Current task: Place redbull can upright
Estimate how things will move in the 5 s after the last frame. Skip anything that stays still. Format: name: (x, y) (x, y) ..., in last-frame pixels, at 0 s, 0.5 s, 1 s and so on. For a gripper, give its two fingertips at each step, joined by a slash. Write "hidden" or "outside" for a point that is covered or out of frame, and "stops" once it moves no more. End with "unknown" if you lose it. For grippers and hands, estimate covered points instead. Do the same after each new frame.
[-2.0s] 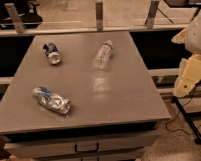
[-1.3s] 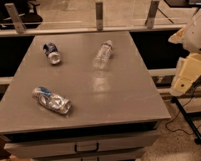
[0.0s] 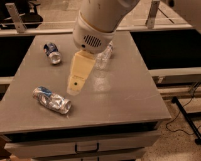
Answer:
dented silver and blue Red Bull can: (51, 100) (51, 100) (51, 100) (51, 100) (51, 100) (54, 99) (58, 96) (63, 77) (68, 58) (72, 55) (76, 52)
robot gripper with yellow fingers: (72, 93)/(87, 41) (46, 87)/(68, 40) (33, 89)/(59, 46) (26, 95)/(56, 56) (25, 103)/(60, 70) (35, 102)/(57, 82) (44, 98)/(54, 88) (47, 77)/(58, 67) (50, 55)/(61, 47) (55, 49)/(65, 41) (61, 43)/(68, 35)

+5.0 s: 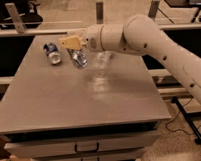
dented silver and blue Red Bull can: (76, 52) (69, 54) (62, 57) (57, 59) (57, 62) (59, 66) (62, 69) (64, 70) (65, 70) (66, 70) (67, 69)
robot gripper with yellow fingers: (61, 43)/(68, 35) (54, 49)/(59, 38) (46, 55)/(51, 41) (42, 60)/(45, 43) (42, 62)/(46, 47) (44, 65)/(48, 50) (47, 67)/(51, 53) (50, 67)/(55, 54) (53, 67)/(58, 53) (54, 73)/(63, 50) (57, 84)/(75, 42)

